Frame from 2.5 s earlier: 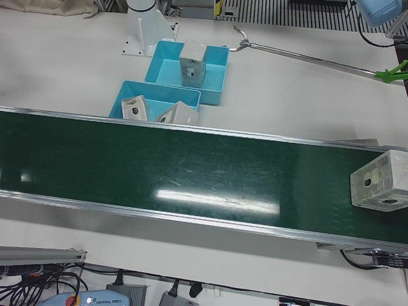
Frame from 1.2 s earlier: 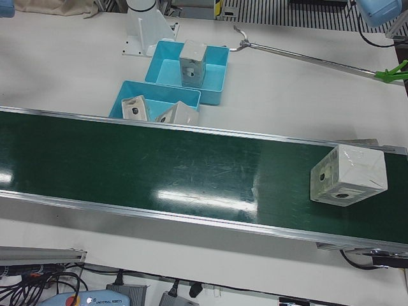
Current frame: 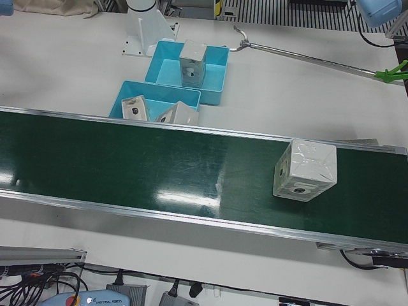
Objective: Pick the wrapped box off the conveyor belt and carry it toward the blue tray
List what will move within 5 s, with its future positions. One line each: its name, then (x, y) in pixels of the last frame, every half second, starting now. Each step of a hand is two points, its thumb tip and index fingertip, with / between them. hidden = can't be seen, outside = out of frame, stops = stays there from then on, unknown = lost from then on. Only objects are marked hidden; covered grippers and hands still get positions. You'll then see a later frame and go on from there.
plastic-wrapped white box: (305, 170) (286, 168) (268, 166) (252, 164) (235, 162) (220, 160) (206, 159) (190, 157) (174, 155) (157, 153) (142, 152)

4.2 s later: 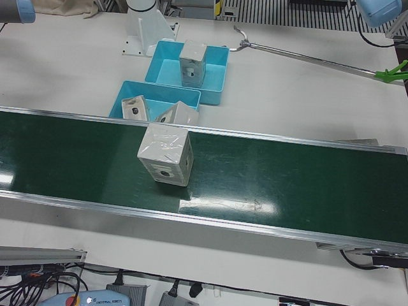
plastic-wrapped white box: (166, 154) (150, 153) (134, 151) (119, 149) (104, 147) (90, 145) (75, 144) (60, 142) (49, 140) (43, 125) (41, 98)
five-fingered robot hand: outside outside (20, 98)/(0, 156) (21, 93)/(0, 152) (24, 88)/(0, 149) (28, 93)/(0, 155) (34, 99)/(4, 161) (41, 106)/(10, 170) (50, 109)/(21, 171) (54, 98)/(29, 153) (52, 76)/(33, 120)

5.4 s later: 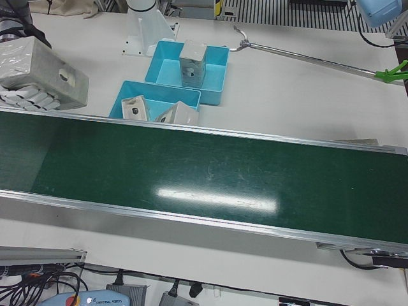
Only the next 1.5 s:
plastic-wrapped white box: (39, 74) (69, 74) (99, 73) (117, 73)
five-fingered robot hand: (50, 56)/(37, 90) (76, 57)/(69, 90) (101, 57)/(100, 91) (117, 57)/(120, 91)

